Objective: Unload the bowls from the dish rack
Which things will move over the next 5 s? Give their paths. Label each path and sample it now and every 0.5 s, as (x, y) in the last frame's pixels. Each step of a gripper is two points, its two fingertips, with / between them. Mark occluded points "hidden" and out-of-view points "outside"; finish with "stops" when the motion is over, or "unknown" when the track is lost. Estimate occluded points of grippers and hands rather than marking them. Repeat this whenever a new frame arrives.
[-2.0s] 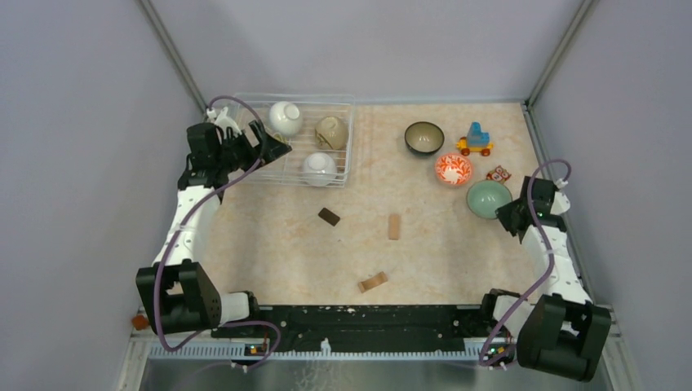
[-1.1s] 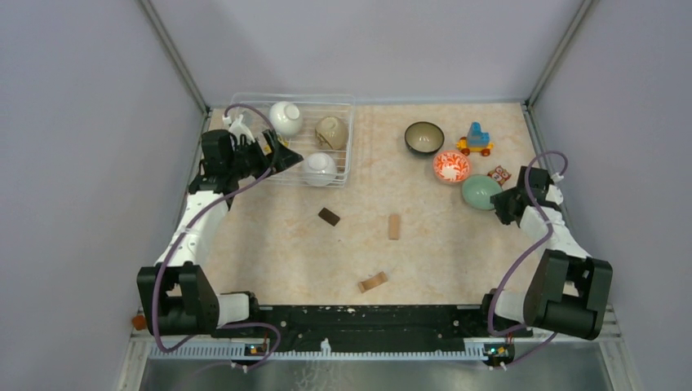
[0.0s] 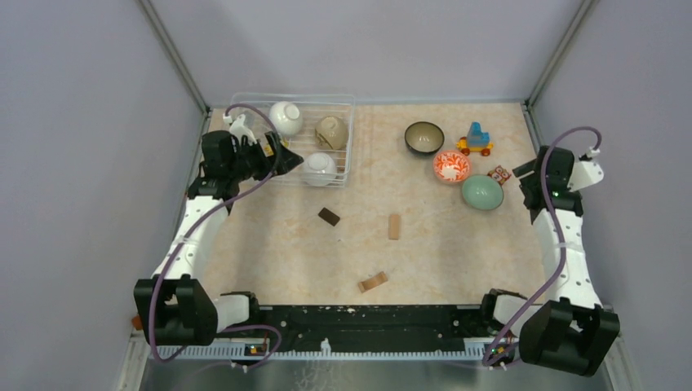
robot's left gripper: (282, 164)/(303, 159) (300, 161)/(322, 160) (292, 153)/(317, 151) (261, 145)/(283, 132) (269, 146)/(287, 130) (277, 115)/(303, 105) (264, 117)/(289, 108) (267, 121)/(290, 111) (268, 122)/(290, 111) (274, 123)/(291, 113) (284, 119)/(302, 112)
robot's right gripper: (524, 173)/(539, 198) (450, 157)/(475, 166) (423, 164)/(448, 165) (422, 172)/(446, 171) (430, 172)/(459, 176) (424, 172)/(452, 172) (422, 171)/(449, 171) (419, 172)/(446, 171) stops

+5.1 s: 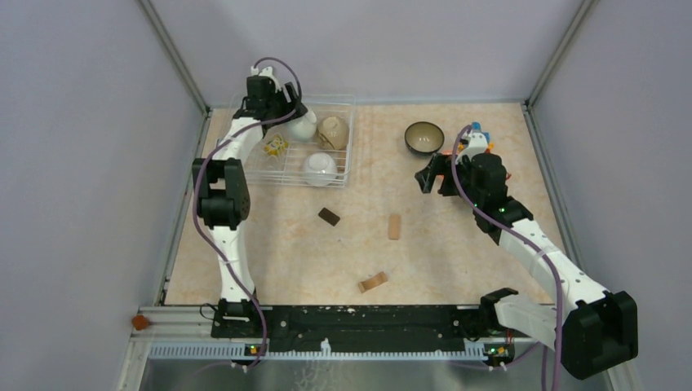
off-white bowl: (301, 123) (294, 112) (316, 129) (331, 140) (351, 132) (363, 148) (350, 197) (349, 215) (354, 219) (359, 211) (367, 196)
dark brown block: (329, 216) (329, 216) (329, 216) (329, 216) (329, 216) (329, 216) (289, 218) (273, 218) stops
robot's left gripper: (287, 116)/(305, 109) (281, 102)/(300, 95) (301, 116)/(321, 112) (317, 127)/(338, 125) (341, 119)/(356, 114) (359, 102)/(362, 91) (363, 106)/(370, 99) (319, 146)/(341, 144) (304, 158)/(330, 159) (300, 164)/(327, 165) (288, 166)/(318, 168)
robot's right gripper: (416, 174)/(443, 173) (415, 176)/(441, 174) (416, 182)/(442, 181) (407, 181)/(428, 179) (398, 162)/(416, 162) (400, 131)/(408, 136) (382, 144)/(395, 151) (376, 209)/(396, 209) (372, 221)/(389, 218) (374, 207)/(376, 207) (389, 202)/(390, 202)

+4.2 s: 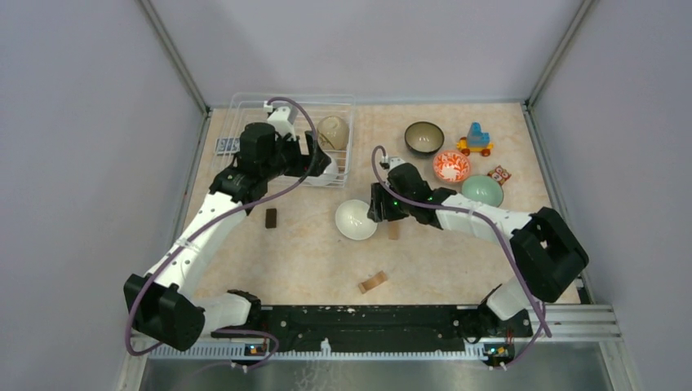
off-white bowl: (356, 219) (363, 204) (370, 189) (375, 173) (384, 153) (389, 155) stops
robot's left gripper: (304, 158)/(330, 159) (294, 165)/(322, 167) (283, 163)/(313, 165) (269, 163)/(301, 163) (269, 164)/(301, 164) (274, 165)/(305, 166) (270, 163)/(301, 161) (277, 161)/(308, 159) (303, 164)/(331, 165) (307, 159)/(334, 160) (303, 169)/(327, 171)
robot's right gripper: (369, 215)/(383, 212) (381, 205)/(382, 205) (400, 193)/(401, 192) (395, 173)/(396, 173) (401, 155)/(403, 155) (398, 153)/(409, 154) (409, 139)/(425, 139) (419, 164)/(439, 161) (421, 191)/(439, 188) (421, 199)/(439, 196) (420, 200)/(437, 197)

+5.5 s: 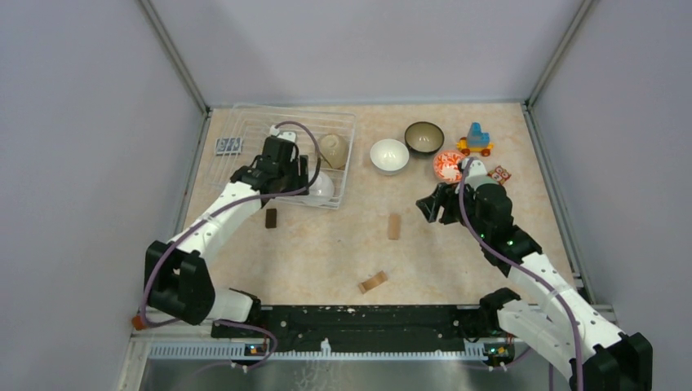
robot's left gripper: (284, 188)/(306, 188) (269, 193)/(292, 190) (282, 169)/(309, 168) (297, 173)/(317, 174) (306, 176)/(319, 176) (301, 171)/(311, 169) (294, 159)/(311, 157) (267, 168)/(295, 162) (269, 169)/(294, 164) (287, 167)/(310, 163) (293, 181)/(316, 175)

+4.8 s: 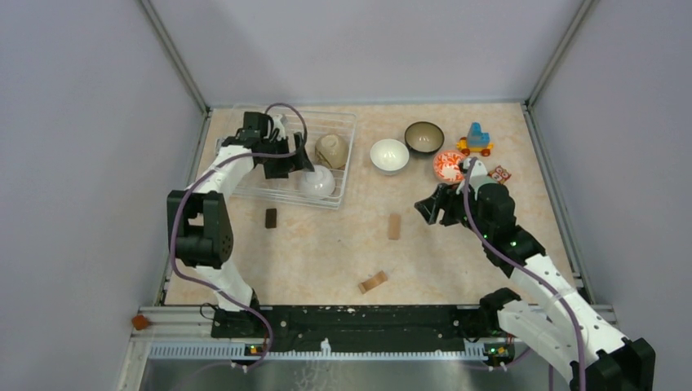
white bowl: (317, 181) (318, 181) (319, 181) (320, 181) (316, 180) (308, 168) (302, 157) (297, 165) (297, 177) (304, 180) (305, 180)
robot's left gripper: (290, 176)/(314, 170) (295, 184)/(319, 177) (301, 186)/(321, 176) (306, 188)/(323, 176) (305, 185)/(318, 175) (297, 177)/(310, 169) (279, 151)/(298, 147) (287, 156)/(308, 161) (288, 169)/(307, 176) (301, 179)/(326, 189) (313, 183)/(325, 187)

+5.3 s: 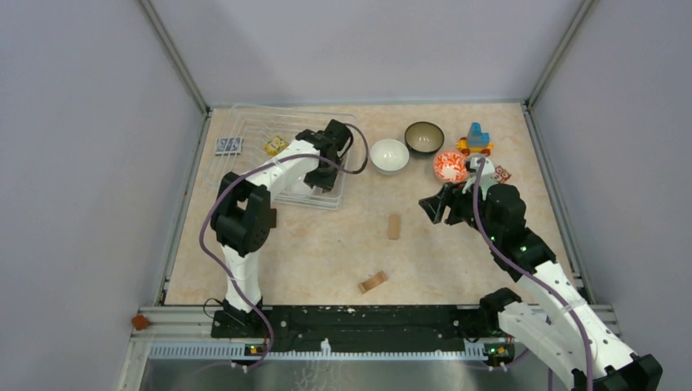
white bowl: (303, 179) (296, 164) (330, 164) (368, 175) (406, 185) (414, 185) (421, 184) stops
robot's left gripper: (314, 188)/(323, 191) (311, 167)/(311, 167) (360, 148)/(360, 148) (405, 180)/(405, 180) (421, 194)/(421, 194) (419, 176)/(437, 186) (402, 151)/(424, 162) (309, 135)/(338, 134) (305, 143)/(330, 135) (309, 151)/(329, 141) (307, 155)/(328, 144)
robot's right gripper: (421, 200)/(439, 195) (422, 199)/(440, 195) (440, 183)/(461, 182) (485, 182)/(507, 191) (492, 186)/(513, 195) (492, 185)/(514, 194) (479, 187)/(500, 193) (467, 189)/(487, 194) (464, 190)/(484, 194) stops

